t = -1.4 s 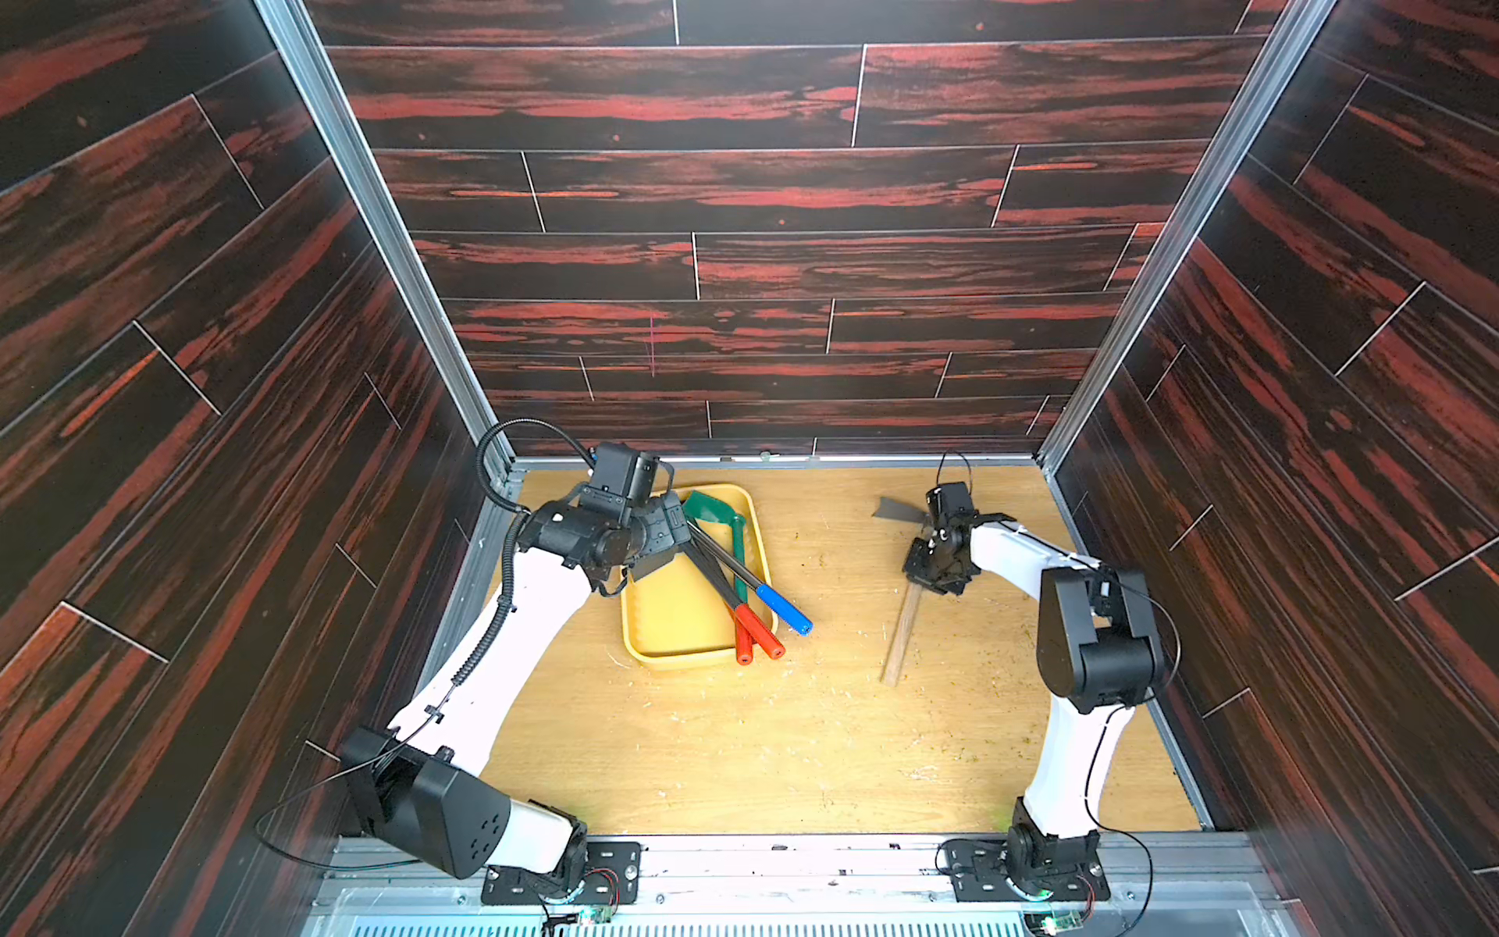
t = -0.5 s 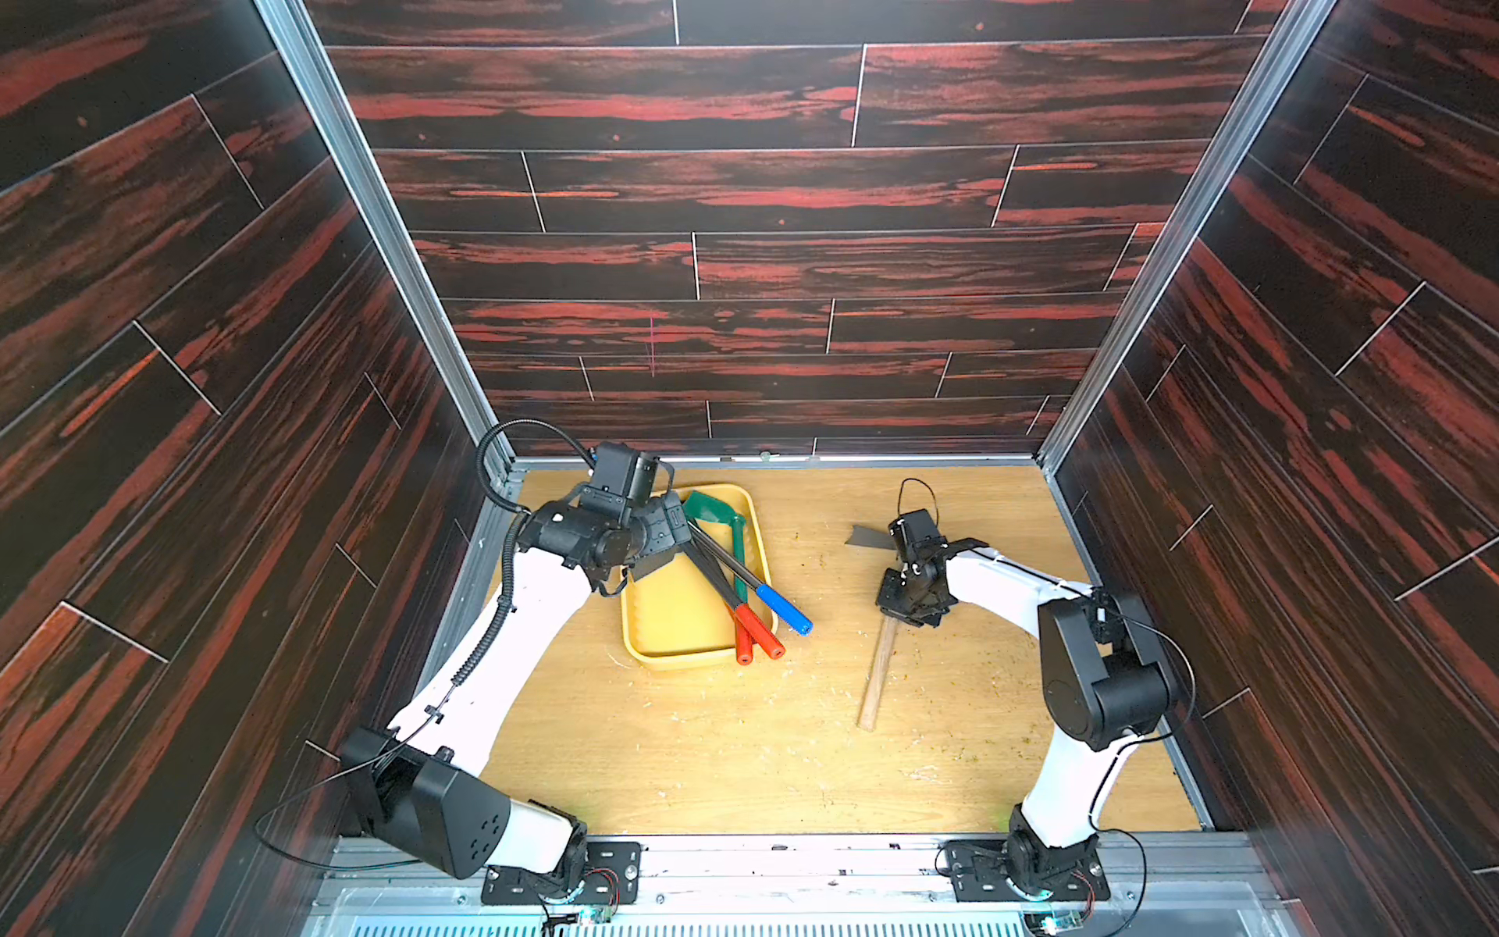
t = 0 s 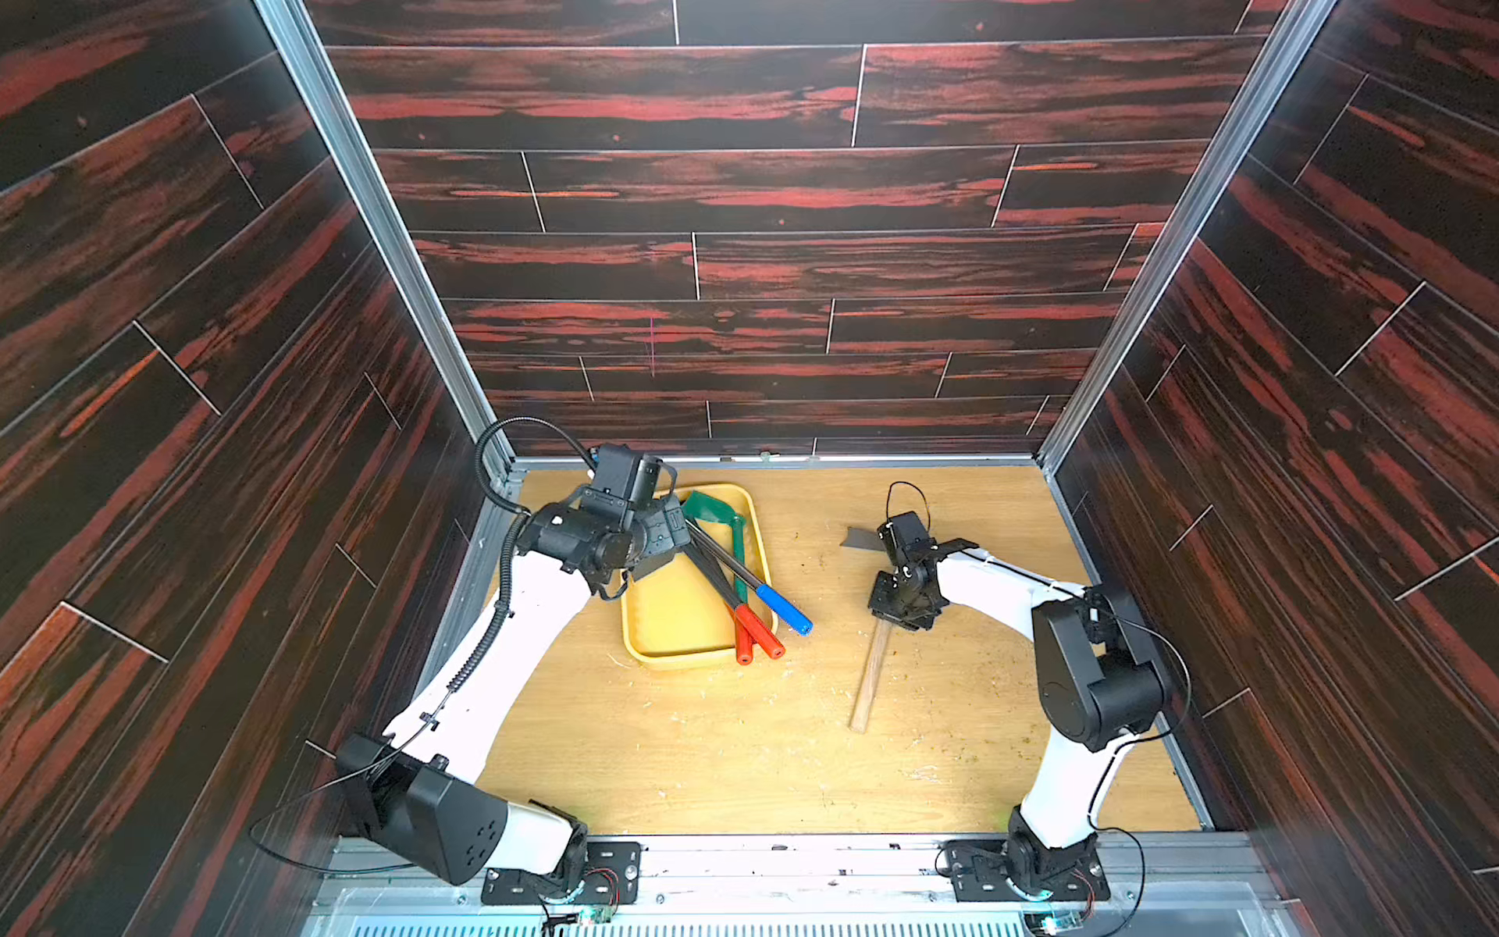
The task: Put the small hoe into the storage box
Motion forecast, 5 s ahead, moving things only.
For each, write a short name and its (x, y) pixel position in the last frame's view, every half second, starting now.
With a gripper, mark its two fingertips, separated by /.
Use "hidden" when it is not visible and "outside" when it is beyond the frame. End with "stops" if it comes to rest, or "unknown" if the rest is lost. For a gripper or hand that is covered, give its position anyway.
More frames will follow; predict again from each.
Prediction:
robot's left gripper: (612, 543)/(674, 521) (647, 513)/(712, 500) (739, 502)/(802, 504) (811, 527)/(868, 539) (836, 571)/(886, 587) (845, 599)/(891, 616) (828, 581)/(877, 598) (763, 510)/(823, 515) (758, 527)/(817, 533) stops
robot's right gripper: (878, 613)/(894, 620) (887, 573)/(910, 582) (950, 541)/(973, 553) (1006, 536)/(1029, 550) (1011, 540)/(1033, 555) (1006, 545)/(1028, 558) (965, 574)/(985, 585) (902, 575)/(920, 584) (889, 575)/(907, 584) (889, 577)/(901, 583) (879, 597)/(890, 604)

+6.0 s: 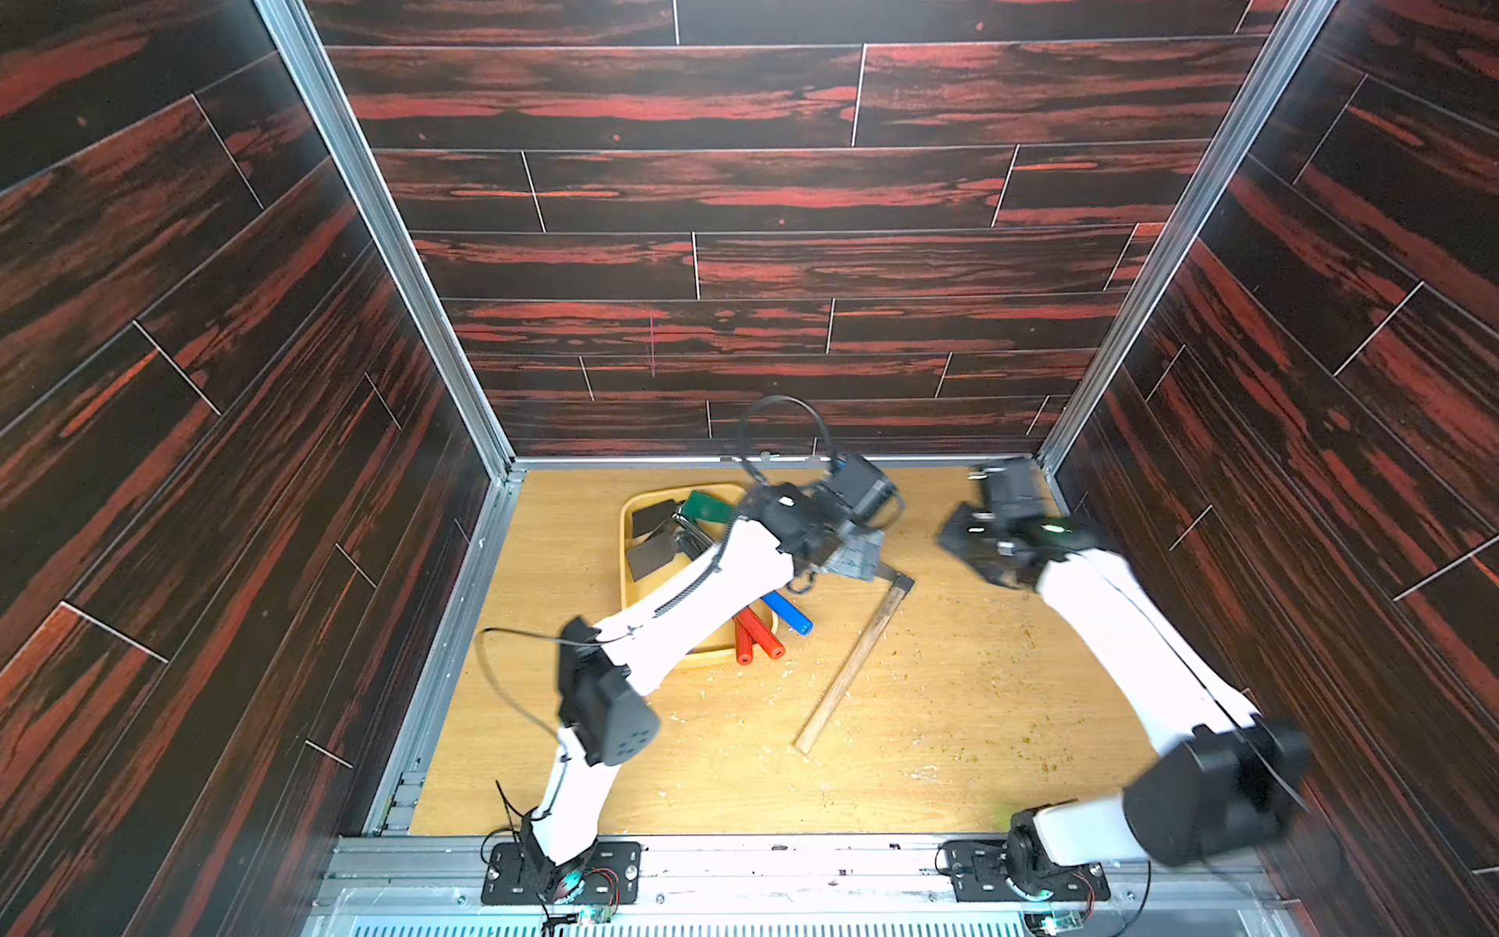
small hoe with wooden handle: (857, 647) (857, 647) (857, 647) (857, 647) (857, 647) (857, 647) (860, 651) (860, 644) (871, 611) (868, 606) (857, 587)
robot's left gripper: (800, 541)/(863, 555) (847, 588)/(897, 606) (849, 613)/(892, 630) (851, 628)/(888, 643) (853, 641)/(883, 653) (857, 643)/(879, 653) (860, 644)/(875, 651) (863, 637)/(878, 643) (872, 614)/(887, 619) (868, 607)/(884, 613) (867, 573)/(883, 579)
robot's right gripper: (943, 533)/(963, 547) (1001, 541)/(1020, 556) (998, 549)/(1016, 564) stops

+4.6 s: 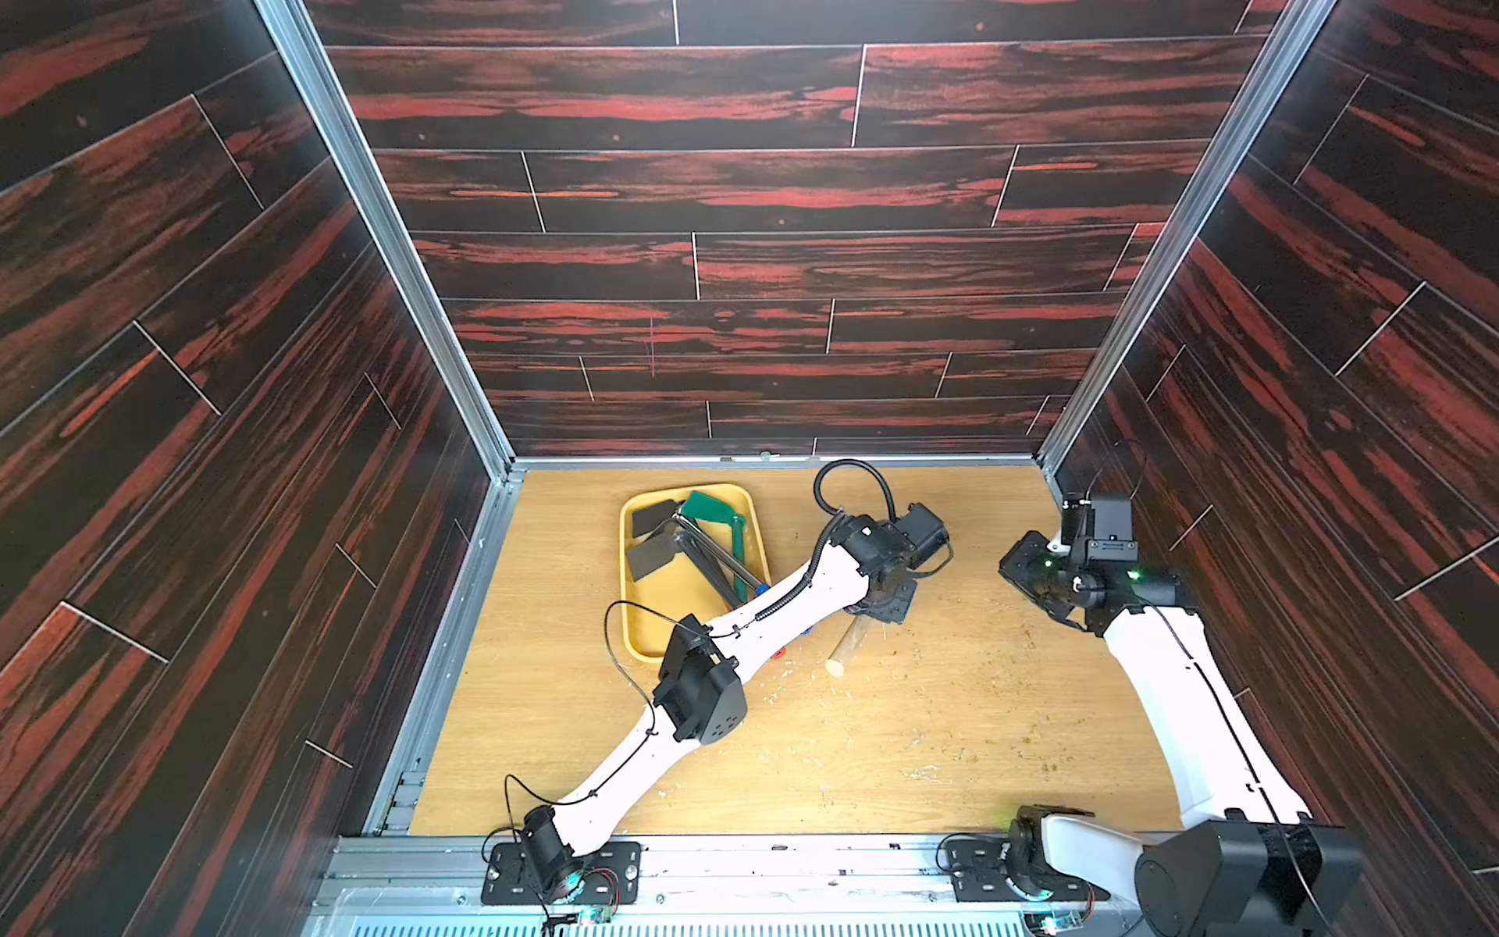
small hoe with wooden handle: (867, 604) (855, 583) (781, 560) (727, 566) (703, 578) (695, 584) (692, 588) (691, 593) stops
robot's left gripper: (869, 603)/(884, 609) (863, 564)/(880, 571) (789, 521)/(806, 525) (736, 538)/(754, 541) (709, 559)/(726, 561) (706, 578)/(722, 579) (703, 575)/(718, 577) (698, 581)/(713, 585) (687, 582)/(701, 586) stops
robot's right gripper: (1003, 560)/(1020, 575) (1004, 559)/(1022, 574) (1003, 559)/(1020, 574) (999, 556)/(1016, 571) (985, 558)/(1002, 572) (980, 554)/(997, 567) (974, 551)/(992, 564) (965, 550)/(983, 562) stops

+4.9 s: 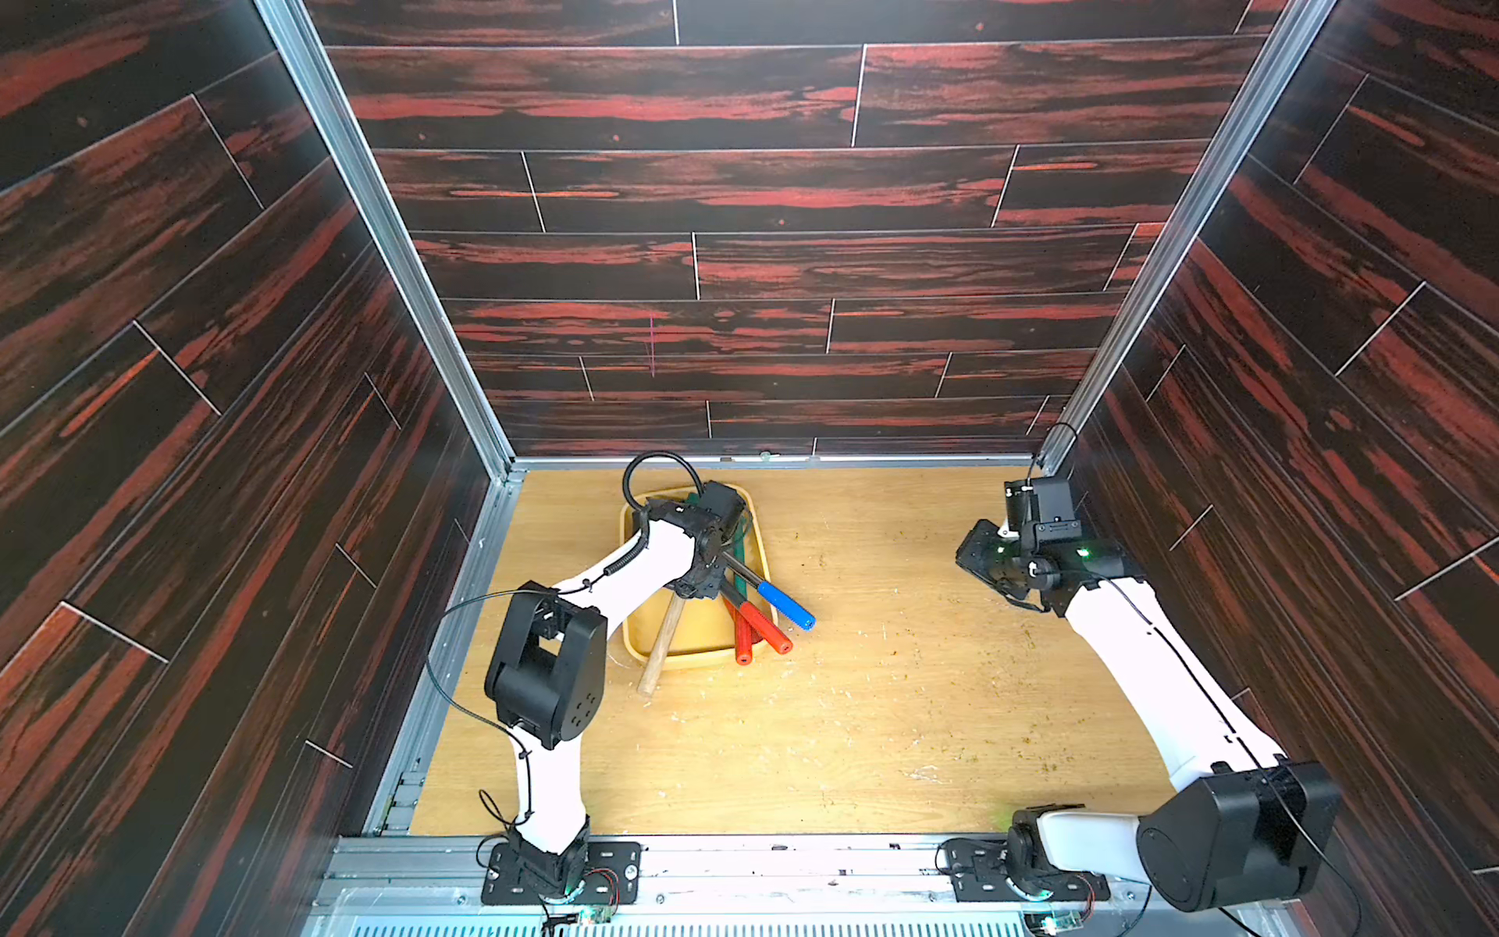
small hoe with wooden handle: (679, 597) (682, 581) (686, 567) (696, 565) (704, 569) (692, 580) (682, 586) (682, 588) (682, 588) (676, 588) (669, 588)
robot's left gripper: (679, 581)/(693, 585) (684, 562)/(699, 567) (690, 556)/(705, 561) (712, 553)/(726, 559) (712, 554)/(725, 561) (689, 566)/(702, 572) (672, 563)/(703, 576) (659, 556)/(708, 571) (633, 539)/(687, 536) (616, 544)/(673, 534) (610, 541)/(669, 530)
robot's right gripper: (959, 550)/(977, 562) (959, 550)/(977, 562) (959, 550)/(977, 562) (959, 550)/(977, 562) (959, 550)/(977, 562) (956, 551)/(974, 563) (956, 551)/(974, 563) (901, 530)/(920, 537) (823, 519)/(838, 523) (791, 552)/(806, 554) (776, 589)/(792, 589)

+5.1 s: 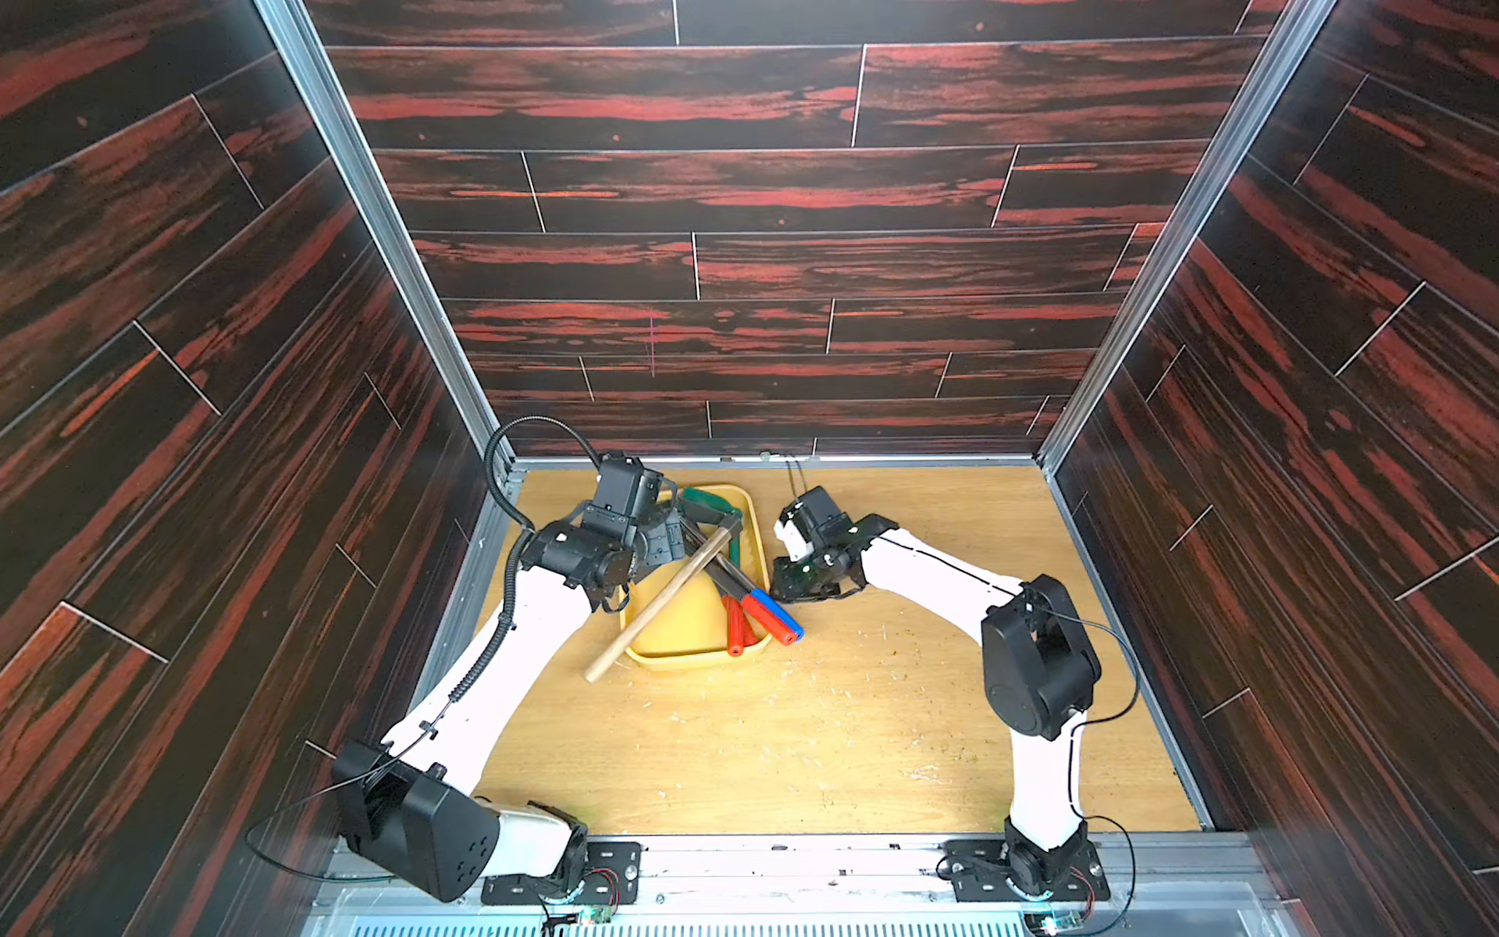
robot's left gripper: (610, 541)/(669, 530) (607, 542)/(668, 529) (569, 541)/(636, 525) (502, 553)/(570, 533) (439, 600)/(505, 563) (444, 630)/(510, 595) (506, 630)/(563, 604) (544, 603)/(599, 588) stops
robot's right gripper: (770, 595)/(786, 594) (760, 610)/(776, 607) (872, 517)/(902, 519) (965, 517)/(1033, 536) (1011, 520)/(1071, 548) (1010, 555)/(1065, 580) (1007, 578)/(1065, 596) (1002, 584)/(1062, 598) (981, 591)/(1036, 603) (976, 572)/(1032, 580) (976, 572)/(1032, 581)

